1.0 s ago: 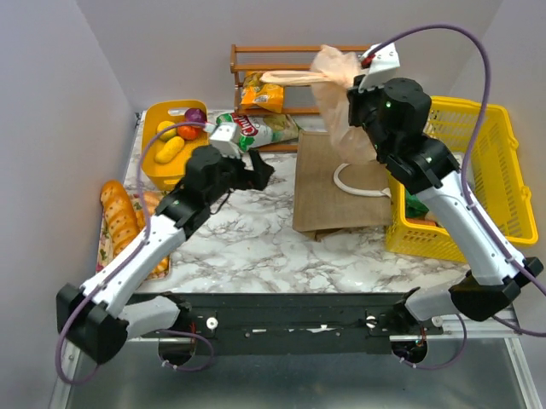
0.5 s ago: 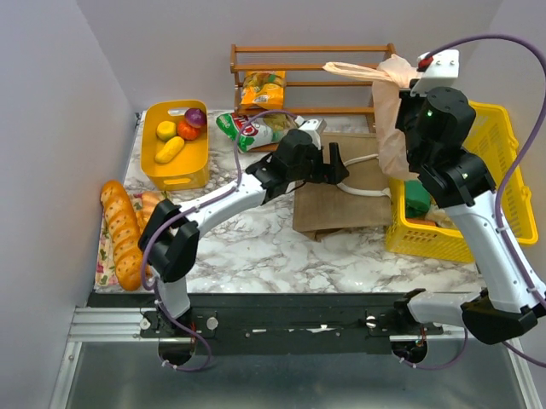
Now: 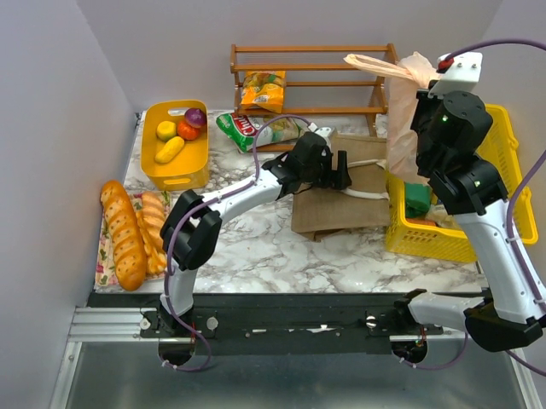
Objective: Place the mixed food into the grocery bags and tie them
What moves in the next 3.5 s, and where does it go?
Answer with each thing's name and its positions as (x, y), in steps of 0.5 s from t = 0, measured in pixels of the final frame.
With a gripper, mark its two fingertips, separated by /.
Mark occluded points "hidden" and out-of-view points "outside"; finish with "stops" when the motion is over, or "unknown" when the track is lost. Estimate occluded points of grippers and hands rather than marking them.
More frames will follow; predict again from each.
brown paper grocery bag: (340, 184) (328, 182) (311, 176) (299, 174) stops
knotted peach plastic bag: (406, 117) (400, 118) (378, 126) (319, 147) (288, 159) (282, 164) (287, 165) (289, 165)
robot's left gripper: (327, 179)/(350, 183) (341, 189)/(341, 189) (267, 139)/(267, 139) (227, 146)/(227, 146) (221, 151)/(221, 151) (192, 145)/(192, 145) (171, 152)/(189, 149) (159, 143)/(188, 140)
robot's right gripper: (433, 96)/(433, 96) (429, 101)/(429, 101) (398, 102)/(398, 102) (312, 140)/(312, 140) (268, 141)/(268, 141) (266, 180)/(266, 180) (262, 171)/(286, 158) (313, 128)/(340, 122)

